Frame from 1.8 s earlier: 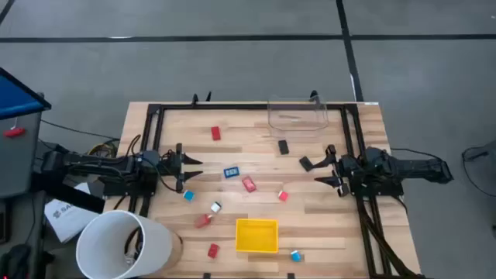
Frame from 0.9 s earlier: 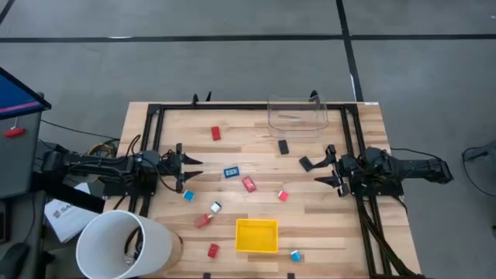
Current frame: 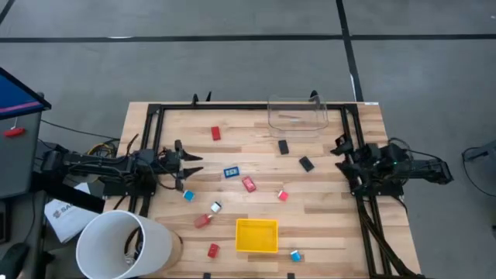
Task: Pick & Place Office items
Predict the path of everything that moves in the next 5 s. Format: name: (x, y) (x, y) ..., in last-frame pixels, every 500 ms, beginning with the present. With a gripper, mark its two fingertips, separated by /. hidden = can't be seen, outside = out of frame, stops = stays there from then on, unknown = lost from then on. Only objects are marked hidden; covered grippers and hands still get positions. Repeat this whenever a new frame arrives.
red and white cube: (283, 195) (283, 195) (283, 195) (283, 195) hidden (283, 195) hidden hidden hidden (302, 168) hidden
robot's left gripper: (203, 159)/(204, 167) (204, 161)/(203, 168) (206, 176)/(203, 183) (211, 150)/(212, 162) (206, 148)/(209, 166) (206, 151)/(208, 173) (208, 157)/(208, 179) (208, 157)/(207, 180) (208, 157)/(208, 180) (207, 144)/(211, 164) (206, 139)/(212, 159)
robot's right gripper: (335, 163)/(331, 151) (336, 161)/(331, 150) (316, 175)/(311, 168) (293, 192)/(293, 181) (281, 192)/(287, 183) (281, 198)/(289, 190) (280, 198)/(288, 189) (279, 201)/(285, 193) (282, 193)/(286, 189) (300, 157)/(305, 154) (297, 120)/(303, 118)

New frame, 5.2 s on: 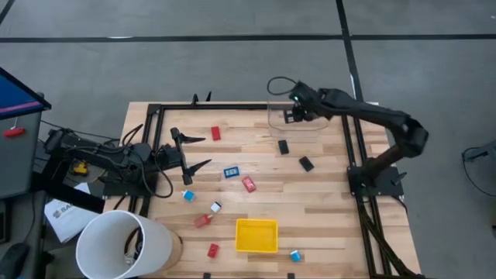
robot's right gripper: (297, 115)/(303, 114) (292, 117)/(298, 116) (293, 116)/(299, 116) (292, 123)/(297, 123) (291, 119)/(296, 118) (287, 117)/(297, 117) (295, 118)/(304, 116) (299, 165)/(308, 160) (305, 235)/(316, 230) (290, 261)/(301, 255) (292, 259)/(303, 253)

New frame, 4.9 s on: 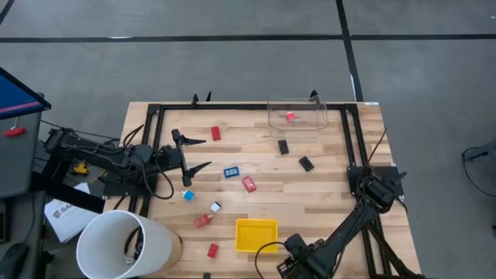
robot's right gripper: (293, 261)/(304, 255) (293, 259)/(304, 252) (292, 261)/(303, 254) (293, 261)/(302, 255) (294, 253)/(299, 250) (304, 239)/(309, 236) (298, 198)/(304, 195) (293, 143)/(299, 139) (289, 112)/(294, 110) (295, 105)/(300, 104) (295, 112)/(300, 111)

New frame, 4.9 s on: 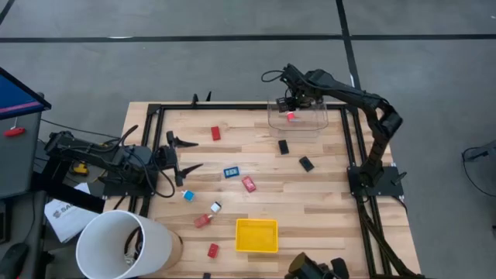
robot's left gripper: (199, 145)/(203, 163) (199, 144)/(203, 163) (199, 141)/(204, 161) (199, 140)/(204, 159) (199, 140)/(204, 160) (199, 141)/(204, 160) (199, 141)/(204, 160) (200, 143)/(204, 162) (200, 146)/(203, 165) (198, 145)/(203, 163) (198, 165)/(198, 182)
robot's right gripper: (292, 109)/(298, 108) (299, 114)/(304, 114) (300, 114)/(305, 114) (297, 116)/(302, 116) (294, 115)/(299, 115) (292, 114)/(300, 114) (289, 107)/(297, 106) (287, 120)/(296, 117) (278, 170)/(286, 163) (291, 190)/(298, 182) (293, 189)/(300, 182)

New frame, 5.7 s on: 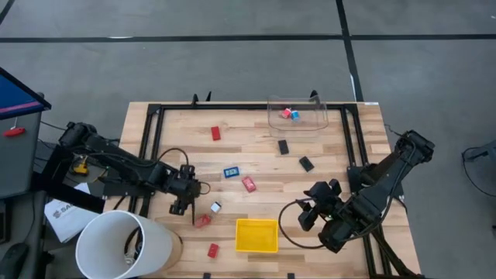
blue and white cube: hidden hidden hidden hidden hidden hidden hidden hidden (204, 198) (222, 210) (234, 216)
robot's left gripper: (195, 186)/(191, 203) (193, 186)/(189, 203) (191, 188)/(188, 202) (191, 190)/(188, 201) (191, 189)/(188, 202) (190, 188)/(187, 201) (189, 190)/(187, 200) (190, 191)/(189, 198) (208, 196)/(206, 204) (226, 212)/(220, 218) (238, 216)/(232, 222)
robot's right gripper: (296, 200)/(303, 192) (296, 200)/(303, 192) (296, 201)/(303, 193) (296, 201)/(303, 193) (296, 203)/(303, 195) (296, 203)/(303, 196) (296, 203)/(303, 196) (295, 201)/(302, 193) (280, 204)/(285, 193) (268, 218)/(267, 205) (253, 228)/(251, 215)

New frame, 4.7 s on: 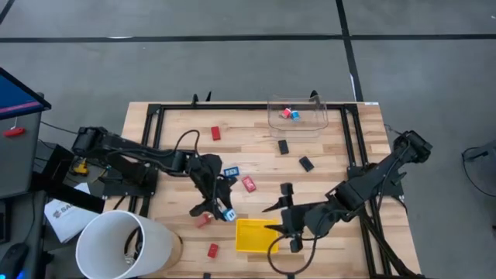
blue and white cube: (229, 215) (236, 216) (235, 219) (235, 220) (235, 220) (235, 220) (243, 210) (278, 180) hidden hidden (305, 112)
robot's left gripper: (233, 215)/(227, 221) (239, 217)/(233, 223) (239, 218)/(233, 224) (239, 220)/(232, 226) (239, 220)/(232, 226) (240, 219)/(232, 226) (239, 190)/(233, 203) (228, 164)/(230, 175) (230, 152)/(233, 163) (227, 155)/(229, 166) (226, 156)/(227, 168)
robot's right gripper: (264, 226)/(262, 213) (248, 231)/(245, 219) (244, 233)/(239, 215) (238, 229)/(234, 212) (236, 225)/(233, 209) (235, 224)/(233, 215) (241, 223)/(240, 214) (277, 180)/(281, 173) (311, 132)/(318, 131) (302, 114)/(308, 114) (302, 109)/(308, 109)

